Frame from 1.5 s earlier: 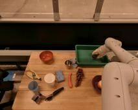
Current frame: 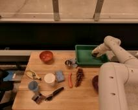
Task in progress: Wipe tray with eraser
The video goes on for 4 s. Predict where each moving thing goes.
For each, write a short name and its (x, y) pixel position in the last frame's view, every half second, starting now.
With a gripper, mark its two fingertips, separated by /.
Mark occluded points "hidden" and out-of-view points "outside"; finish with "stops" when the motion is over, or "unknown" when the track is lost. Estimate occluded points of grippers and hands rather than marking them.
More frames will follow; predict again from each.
black eraser: (95, 55) (89, 56) (91, 58) (94, 58) (93, 56) (90, 57) (93, 59) (96, 57) (90, 57)
robot's right gripper: (96, 54)/(97, 55) (91, 55)/(92, 55) (90, 58)/(90, 58) (97, 58)/(97, 58) (95, 56)/(96, 56) (89, 56)/(90, 56) (94, 58)/(94, 59) (97, 57)/(98, 57) (91, 56)/(91, 56)

